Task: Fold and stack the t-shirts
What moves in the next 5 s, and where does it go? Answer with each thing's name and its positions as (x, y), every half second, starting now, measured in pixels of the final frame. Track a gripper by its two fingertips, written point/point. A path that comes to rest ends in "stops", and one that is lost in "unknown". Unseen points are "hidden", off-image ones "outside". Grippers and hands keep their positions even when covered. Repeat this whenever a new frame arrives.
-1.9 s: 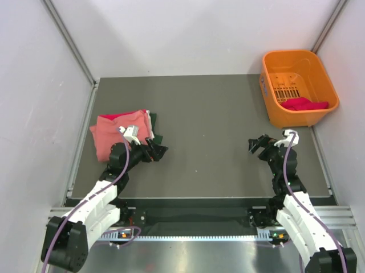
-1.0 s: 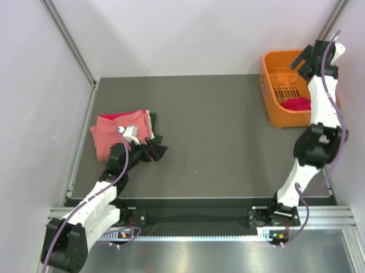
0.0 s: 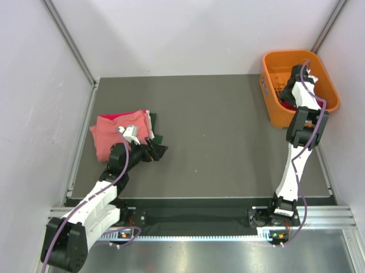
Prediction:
red t-shirt: (302, 106) (301, 109) (298, 102) (263, 62) (228, 111) (215, 142) (214, 148) stops
stack of folded t-shirts with salmon top: (124, 134) (124, 134) (124, 134) (124, 134) (124, 134) (124, 134) (124, 134) (124, 134) (124, 134) (121, 128) (120, 123)
robot's left gripper: (155, 147)/(168, 147) (155, 147)/(168, 147) (155, 147)/(168, 147) (155, 146)/(167, 146) (154, 146)/(167, 146) (152, 147)/(165, 146) (146, 148)/(160, 143) (134, 162)/(147, 153) (129, 165)/(142, 157) (124, 155)/(137, 147) (129, 145)/(143, 136)
robot's right gripper: (285, 104)/(298, 112) (293, 111)/(294, 111) (301, 91)/(302, 91) (271, 48)/(272, 48) (228, 100)/(229, 100) (212, 123)/(229, 118) (223, 137)/(241, 134) (223, 136)/(241, 135) (222, 137)/(240, 137) (221, 138)/(239, 137) (225, 140)/(243, 139)

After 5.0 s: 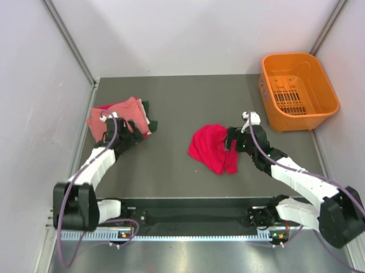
red t-shirt: (214, 148) (214, 148) (214, 148) (214, 148) (214, 149) (215, 147) (222, 133) (224, 130) (221, 130) (213, 110) (229, 110)
robot's left gripper: (129, 145)/(143, 136) (158, 147)/(172, 144) (182, 147)/(192, 148) (185, 150)/(194, 150) (183, 149)/(192, 150) (179, 146)/(189, 147) (172, 142)/(182, 143) (175, 142)/(187, 144) (182, 138)/(196, 144) (187, 126)/(203, 131) (182, 132)/(198, 135)
robot's right gripper: (225, 140)/(243, 139) (228, 151)/(244, 151) (225, 156)/(236, 157) (224, 154)/(234, 154) (222, 147)/(230, 146) (219, 145)/(219, 145) (227, 72)/(227, 72) (217, 108)/(217, 108) (204, 113)/(204, 113) (205, 69)/(205, 69) (262, 56)/(262, 56)

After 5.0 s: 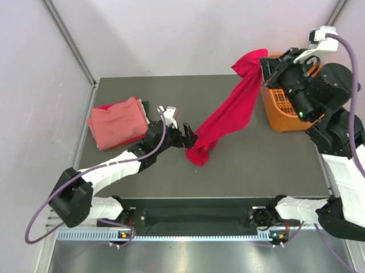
red t-shirt: (230, 110) (236, 116) (241, 121) (240, 126) (226, 128) (208, 139) (195, 126) (194, 135) stops
robot's left gripper: (183, 133)/(198, 137) (184, 152)/(199, 156) (188, 157)/(201, 161) (208, 162)/(208, 162) (174, 130)/(174, 130) (142, 118)/(142, 118) (119, 101)/(119, 101) (123, 123)/(123, 123) (157, 98)/(159, 97) (150, 108)/(169, 104) (144, 154)/(161, 151)
robot's right gripper: (263, 57)/(263, 57) (266, 72)/(266, 72) (277, 70)/(277, 70) (271, 74)/(271, 74) (271, 83)/(271, 83) (275, 109)/(275, 109) (287, 105)/(287, 105) (276, 119)/(276, 119) (245, 89)/(264, 97) (241, 134)/(256, 138) (237, 161)/(250, 163)

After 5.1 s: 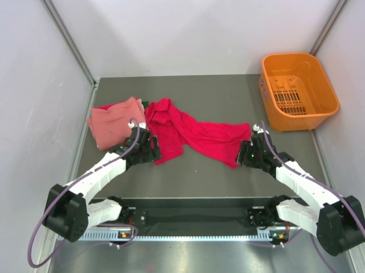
red t-shirt: (196, 134) (196, 134) (196, 133) (196, 132) (201, 125) (199, 126) (202, 122) (200, 121) (198, 121) (198, 123) (197, 126)
robot's left gripper: (145, 159)/(160, 156) (156, 163)/(161, 162) (157, 160)/(157, 160) (155, 159)/(155, 159) (155, 158)/(155, 158) (155, 157)/(155, 157) (160, 126)/(160, 126) (152, 107)/(152, 107) (144, 96)/(144, 96) (145, 96)/(145, 96) (146, 109)/(146, 109)
robot's right gripper: (236, 160)/(248, 162) (236, 157)/(246, 159) (235, 161)/(245, 163) (238, 153)/(238, 153) (247, 84)/(264, 93) (241, 138)/(254, 142) (233, 144)/(247, 148) (227, 146)/(240, 150) (226, 138)/(240, 143) (238, 137)/(238, 137) (237, 121)/(243, 122)

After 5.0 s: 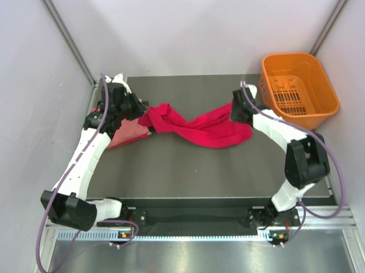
red t-shirt: (197, 126) (200, 126) (199, 126) (199, 127) (200, 127) (197, 123) (202, 117) (208, 115) (207, 98) (196, 69) (203, 102)
robot's left gripper: (146, 109)/(146, 109) (146, 111)/(146, 111) (145, 111)/(145, 111) (144, 113)/(144, 113) (145, 116)/(145, 116) (149, 118)/(149, 118) (94, 96)/(94, 96) (130, 65)/(130, 65) (143, 16)/(143, 16) (143, 61)/(143, 61) (150, 107)/(150, 107)
robot's right gripper: (234, 119)/(243, 120) (241, 132)/(255, 135) (242, 137)/(248, 139) (242, 139)/(251, 142) (248, 141)/(248, 141) (258, 114)/(258, 114) (304, 100)/(304, 100) (292, 84)/(292, 84) (292, 48)/(292, 48) (263, 81)/(263, 81) (257, 118)/(257, 118)

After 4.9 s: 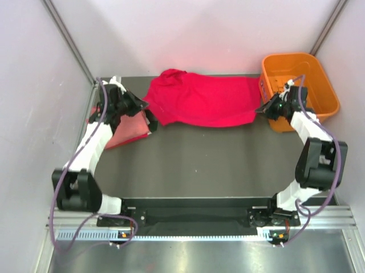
red t-shirt: (202, 98) (203, 112) (203, 118) (203, 119) (205, 114) stops
robot's left gripper: (148, 104)/(148, 104) (147, 127)/(147, 127) (142, 142)/(142, 142) (151, 136)/(151, 136) (157, 108)/(157, 108) (160, 99)/(160, 99) (154, 102)/(154, 102) (153, 94)/(153, 94) (150, 95)/(162, 87) (139, 101)/(153, 93) (146, 120)/(160, 113)
robot's right gripper: (256, 112)/(256, 112) (259, 137)/(259, 137) (267, 146)/(267, 146) (262, 146)/(262, 146) (266, 133)/(266, 133) (263, 127)/(263, 127) (265, 128)/(265, 128) (259, 114)/(264, 124) (258, 117)/(267, 128) (254, 141)/(261, 149) (255, 137)/(258, 141)

